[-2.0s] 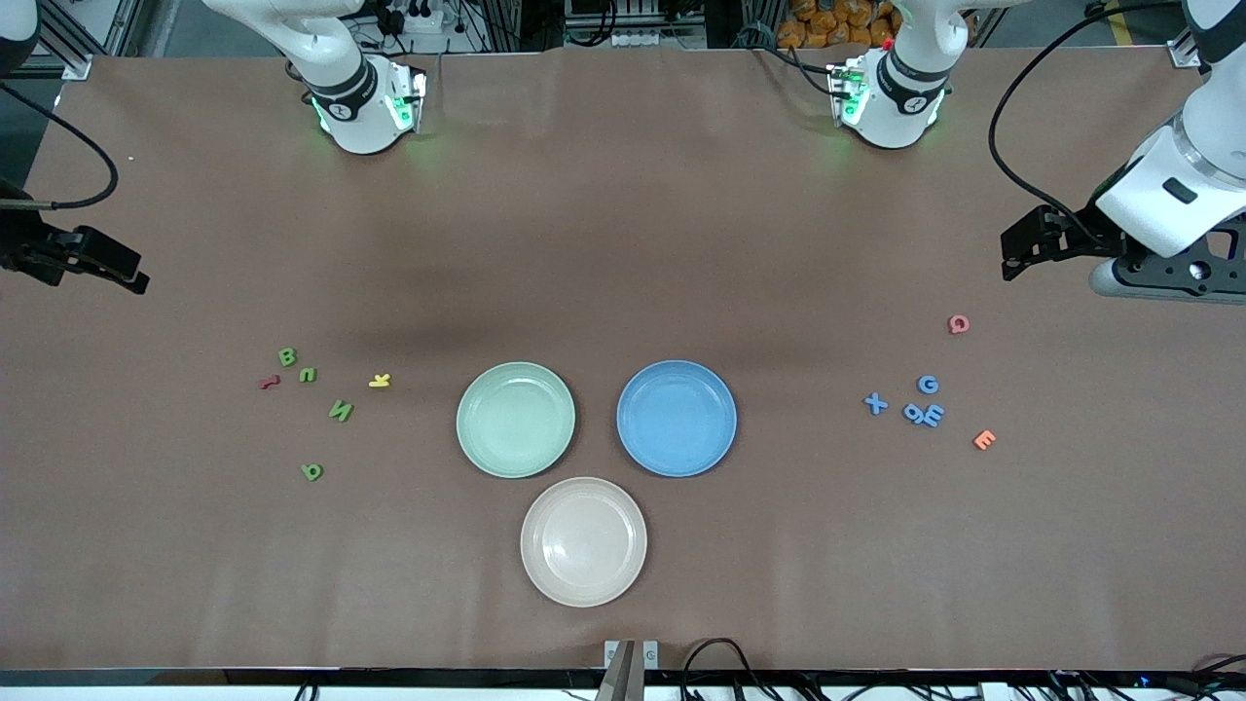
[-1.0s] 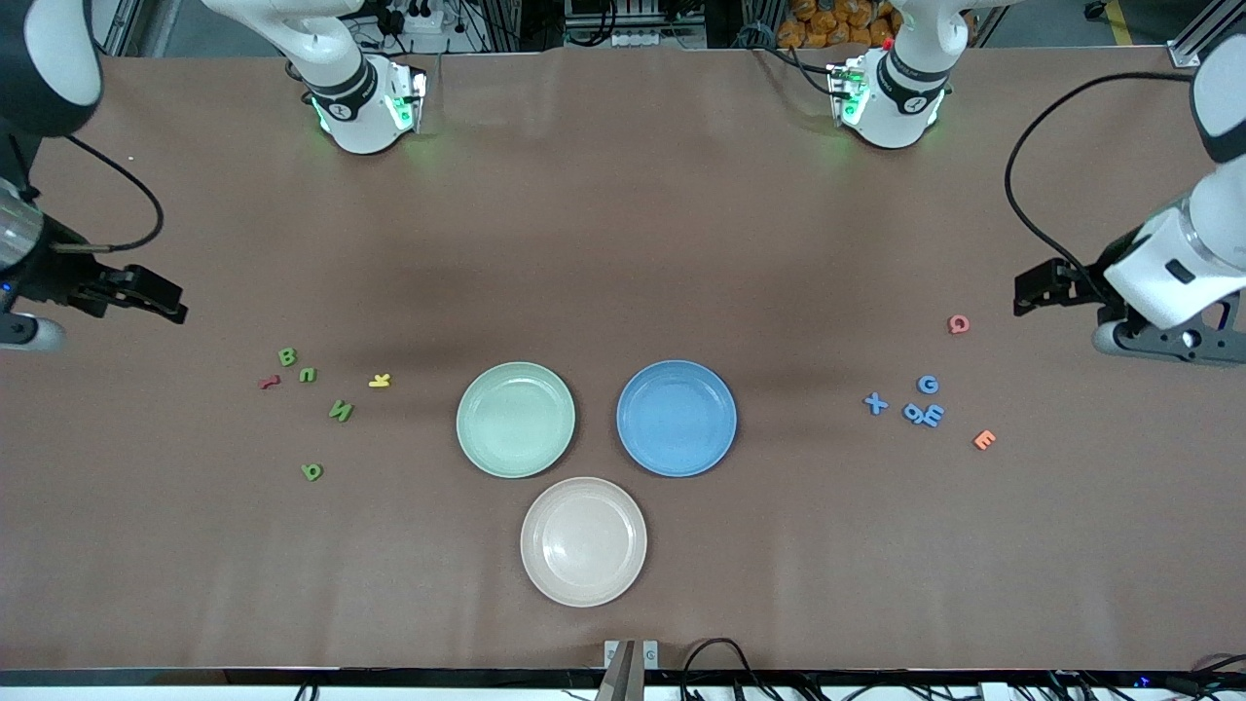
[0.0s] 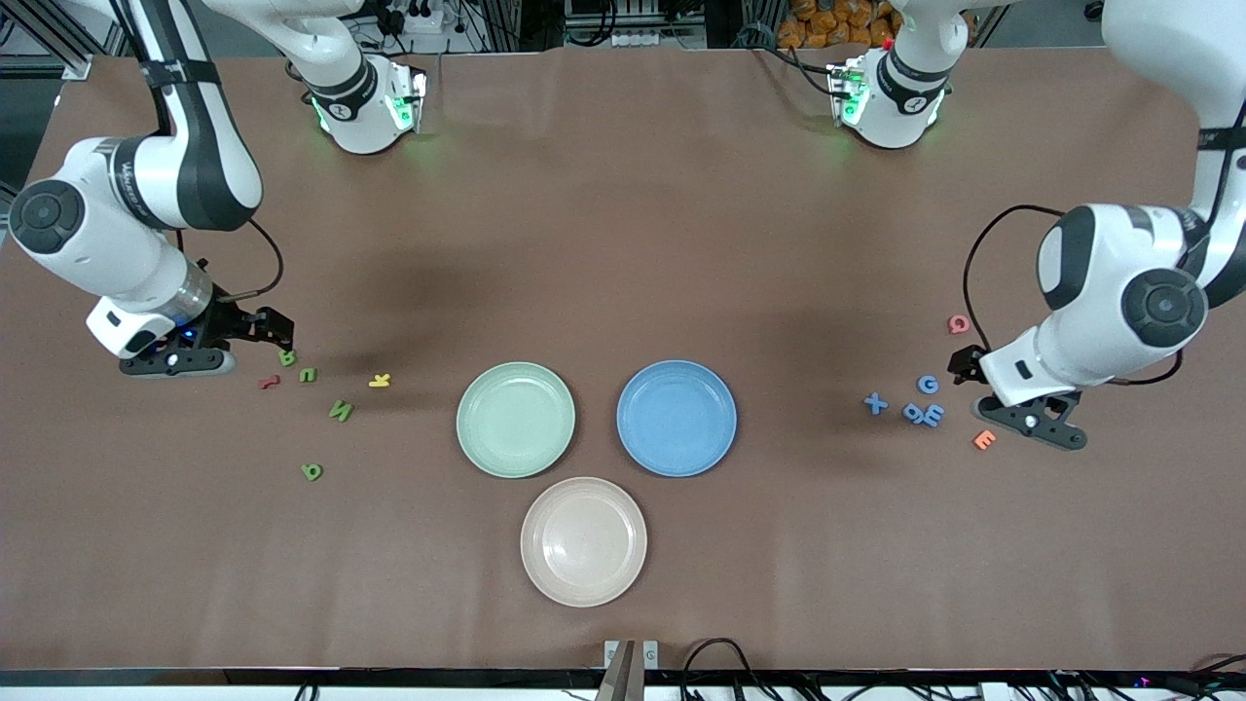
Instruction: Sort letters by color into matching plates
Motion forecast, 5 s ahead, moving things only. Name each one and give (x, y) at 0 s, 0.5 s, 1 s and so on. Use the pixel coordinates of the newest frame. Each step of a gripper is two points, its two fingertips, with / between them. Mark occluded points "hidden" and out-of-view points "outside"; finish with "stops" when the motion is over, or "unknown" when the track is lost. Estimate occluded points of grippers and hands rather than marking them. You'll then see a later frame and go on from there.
green letter B: (288, 356) (288, 356) (288, 356) (288, 356) (288, 356) (288, 356) (288, 356) (288, 356) (293, 358) (315, 365) (351, 375)
robot's left gripper: (960, 380)/(1020, 402) (941, 393)/(993, 417) (937, 398)/(985, 424) (933, 402)/(980, 428) (926, 406)/(972, 431) (931, 411)/(968, 431) (934, 419)/(953, 428) (935, 424)/(954, 432) (944, 431)/(963, 439) (913, 434)/(933, 440) (824, 423)/(845, 425)
robot's right gripper: (230, 350)/(288, 346) (230, 354)/(285, 340) (245, 358)/(296, 343) (258, 360)/(306, 346) (257, 360)/(305, 347) (265, 361)/(305, 349) (277, 358)/(297, 352) (280, 358)/(294, 353) (286, 358)/(300, 353) (298, 361)/(312, 358) (341, 375)/(356, 373)

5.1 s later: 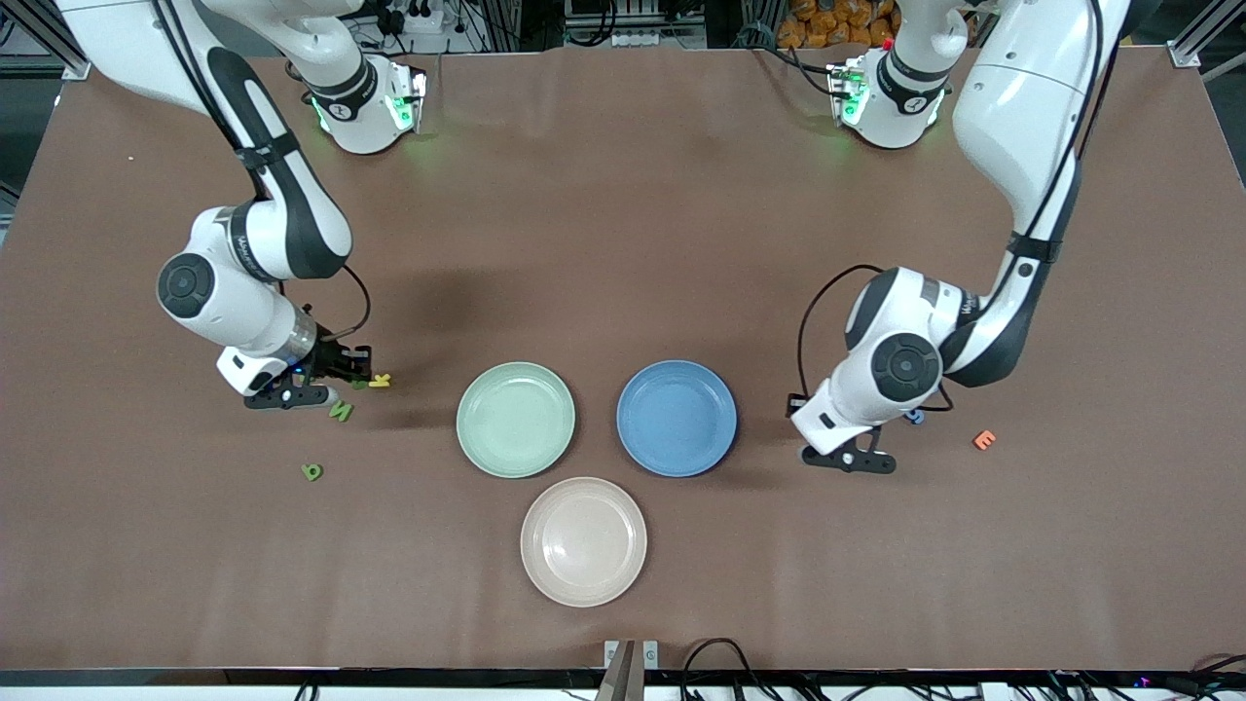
green letter B: (360, 378) (424, 389) (472, 399) (485, 406) (499, 412) stops
robot's left gripper: (807, 417)/(828, 419) (763, 402)/(783, 403) (721, 393)/(741, 393) (685, 404)/(705, 403) (669, 407)/(711, 405) (701, 422)/(755, 419) (769, 428)/(823, 427) (830, 423)/(885, 421) (872, 414)/(924, 409) (910, 416)/(954, 395) (894, 433)/(930, 403)
robot's right gripper: (354, 377)/(369, 376) (413, 383)/(428, 386) (480, 395)/(493, 401) (483, 395)/(511, 410) (444, 392)/(491, 406) (382, 400)/(432, 406) (329, 385)/(380, 384) (300, 381)/(351, 374) (285, 377)/(335, 369) stops

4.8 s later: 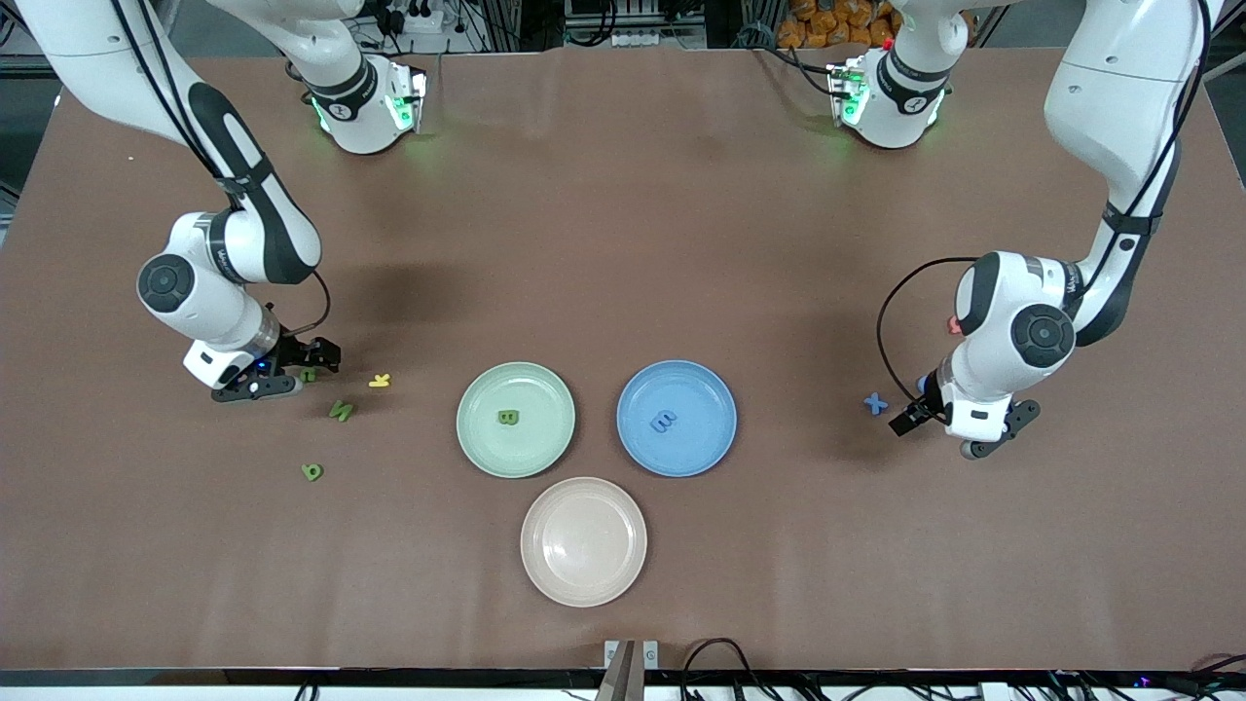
green letter U: (308, 374) (308, 374) (311, 374) (308, 374) (308, 374) (316, 374) hidden hidden hidden (502, 432) (504, 445)
blue lowercase letter g: hidden (913, 413) (913, 413) (913, 413) (909, 417) (911, 422) (903, 431) (871, 432) (784, 419) (712, 415) (652, 431)
robot's left gripper: (898, 427)/(936, 397) (889, 442)/(922, 409) (885, 442)/(917, 409) (886, 442)/(917, 410) (900, 434)/(911, 422) (902, 434)/(913, 422) (898, 439)/(911, 427) (865, 442)/(879, 430) (777, 426)/(790, 414) (704, 420)/(717, 407) (667, 426)/(686, 407)
robot's right gripper: (284, 376)/(333, 368) (284, 377)/(333, 369) (296, 379)/(330, 373) (299, 378)/(318, 375) (301, 377)/(315, 375) (312, 375)/(325, 372) (335, 382)/(350, 381) (395, 392)/(408, 393) (458, 407)/(472, 410) (483, 412)/(501, 420) (442, 407)/(489, 423)

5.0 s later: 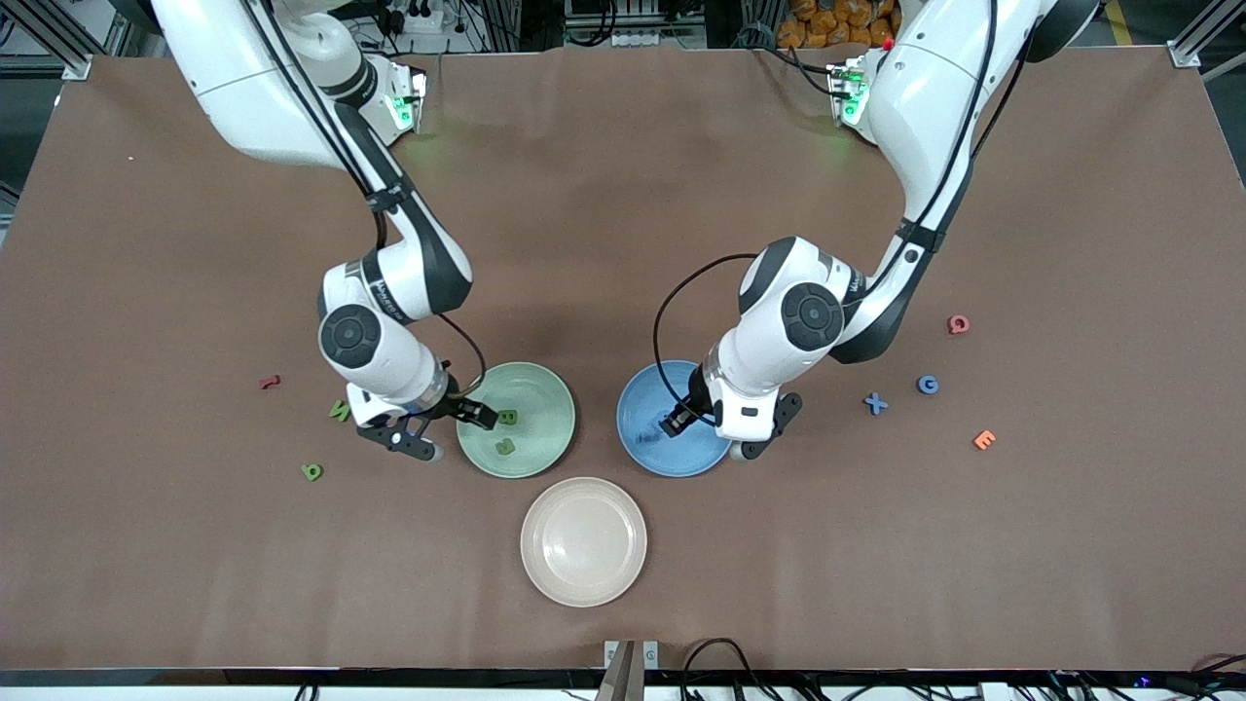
blue lowercase letter g: (648, 432) (650, 406) stops
robot's left gripper: (666, 427)/(687, 406) (679, 438)/(719, 406) (752, 430)/(797, 405) (833, 403)/(884, 386) (878, 376)/(932, 368) (905, 373)/(957, 371) (907, 375)/(958, 373) (906, 385)/(955, 382) stops
robot's right gripper: (439, 408)/(485, 424) (367, 426)/(413, 444) (319, 422)/(364, 441) (310, 414)/(354, 432) (310, 413)/(348, 427) (311, 410)/(349, 423) (319, 410)/(352, 421) (324, 406)/(351, 415) (332, 410)/(349, 415) stops

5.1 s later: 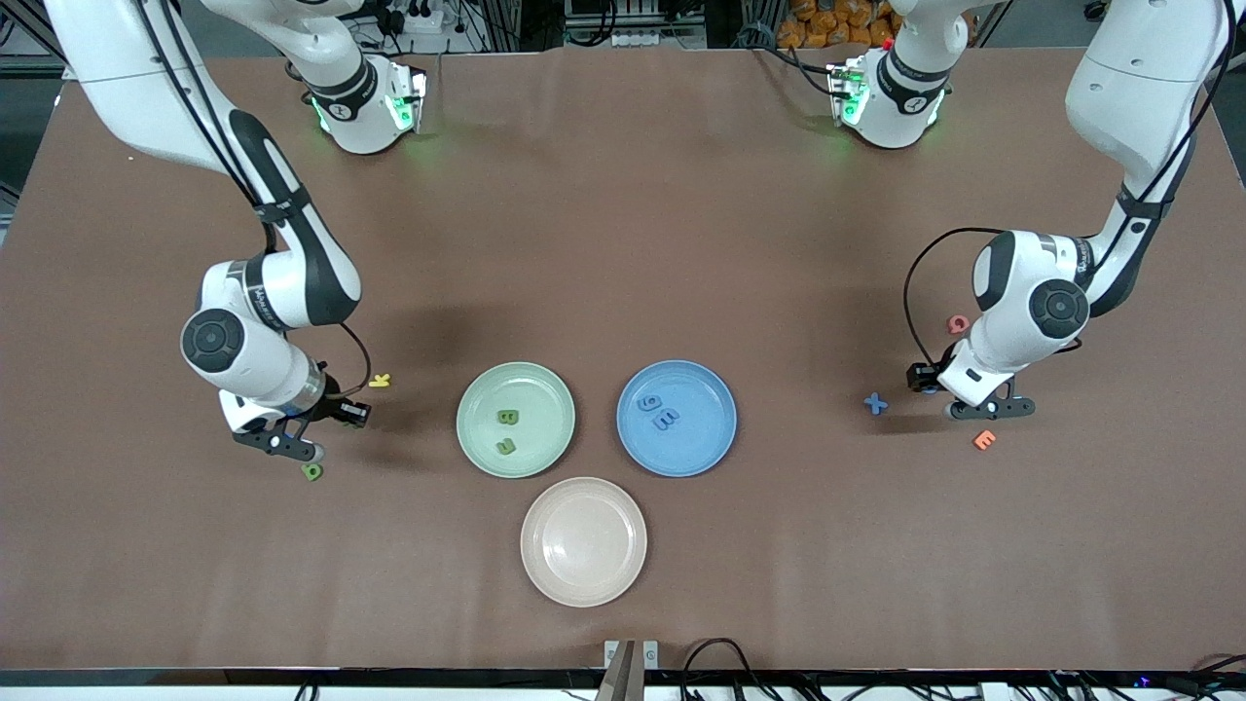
green letter N: (354, 419) (410, 424) (478, 419) (495, 429) stops
blue capital letter G: (929, 384) (930, 385) (897, 395) hidden hidden hidden hidden (701, 411) stops
robot's left gripper: (916, 388)/(947, 386) (920, 389)/(938, 387) (898, 400)/(917, 397) (864, 403)/(883, 399) (799, 405)/(817, 399) (738, 406)/(756, 399) (704, 408)/(722, 400) (697, 417)/(743, 395) (734, 427)/(782, 407) (791, 432)/(829, 400) (833, 418)/(874, 389)
robot's right gripper: (344, 417)/(361, 422) (405, 425)/(421, 430) (470, 418)/(487, 421) (480, 421)/(508, 426) (440, 428)/(490, 433) (346, 464)/(397, 449) (305, 480)/(350, 445) (271, 481)/(310, 440) (296, 478)/(331, 437) (295, 483)/(331, 442) (299, 483)/(329, 449)

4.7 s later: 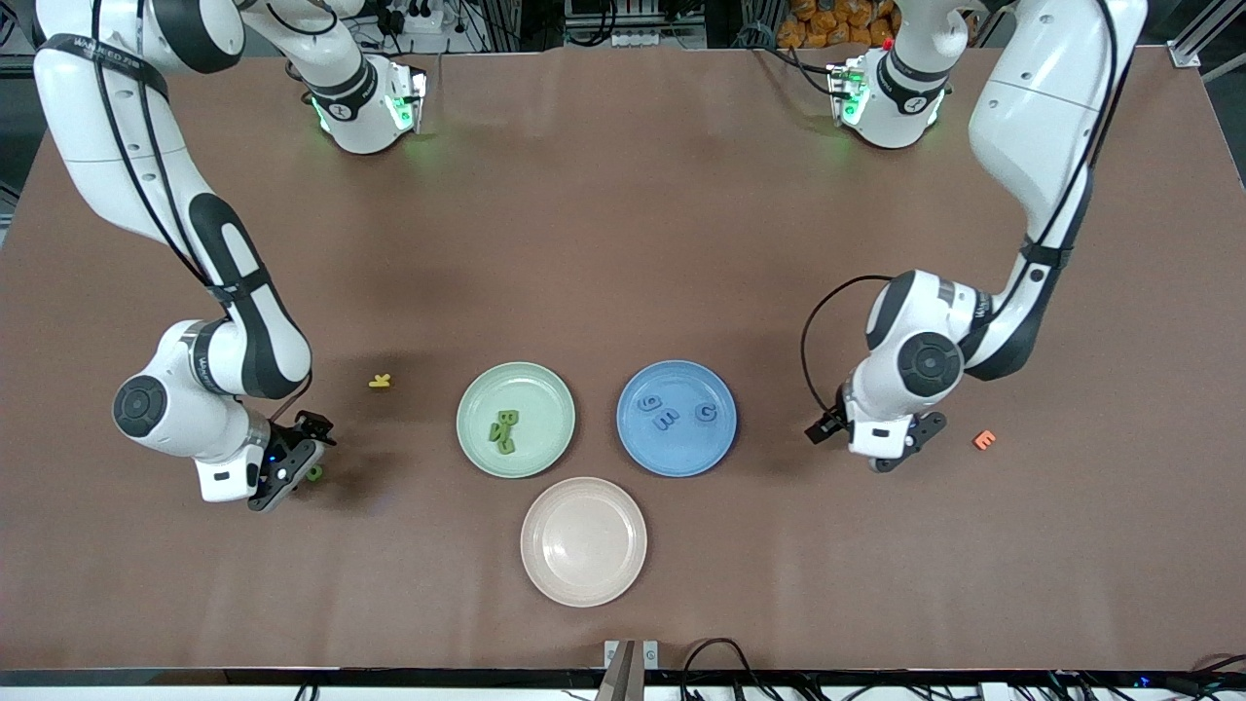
green letter P: (311, 471) (312, 471) (313, 471) (322, 471) (350, 452) (413, 431) (487, 408) (528, 399) (528, 411) stops
blue letter X: hidden hidden (876, 403) (876, 403) (876, 403) (876, 405) (876, 407) (873, 409) (841, 409) (789, 404) (741, 396)
robot's left gripper: (816, 431)/(855, 399) (837, 414)/(879, 386) (853, 408)/(892, 381) (856, 412)/(894, 384) (858, 420)/(895, 393) (862, 419)/(887, 400) (868, 414)/(881, 405) (868, 416)/(881, 407) (840, 415)/(854, 407) (792, 411)/(806, 402) (743, 405)/(756, 395)
robot's right gripper: (295, 484)/(331, 443) (302, 482)/(322, 458) (307, 478)/(317, 466) (314, 475)/(326, 465) (342, 451)/(356, 444) (403, 430)/(418, 427) (474, 403)/(489, 404) (509, 391)/(525, 395) (483, 397)/(528, 408) (408, 432)/(462, 429) (311, 455)/(367, 442)

